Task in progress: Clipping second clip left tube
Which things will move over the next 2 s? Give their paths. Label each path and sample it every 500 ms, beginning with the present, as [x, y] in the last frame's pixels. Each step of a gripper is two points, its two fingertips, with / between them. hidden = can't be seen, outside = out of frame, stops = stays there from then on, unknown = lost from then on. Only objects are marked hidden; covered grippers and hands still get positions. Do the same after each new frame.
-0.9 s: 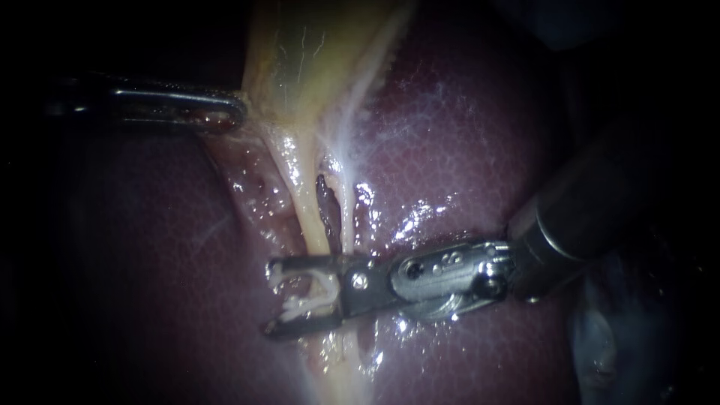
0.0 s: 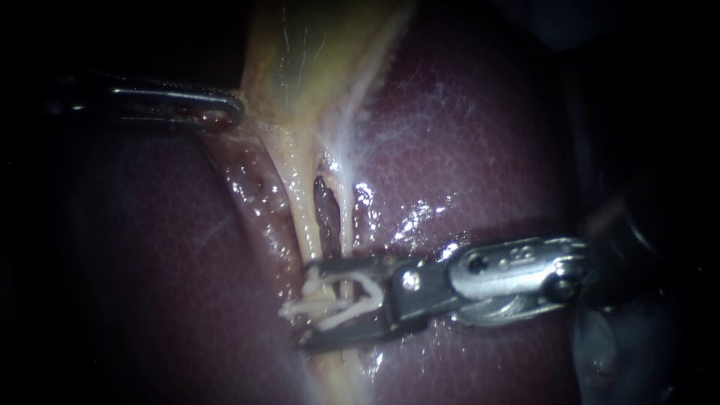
white surgical clip: [347, 300] [363, 279] [349, 275] [316, 281] [304, 285]
right gripper: [307, 273]/[302, 341] [329, 257]/[324, 318] [316, 257]/[313, 313] [281, 268]/[280, 321] [269, 268]/[268, 322]

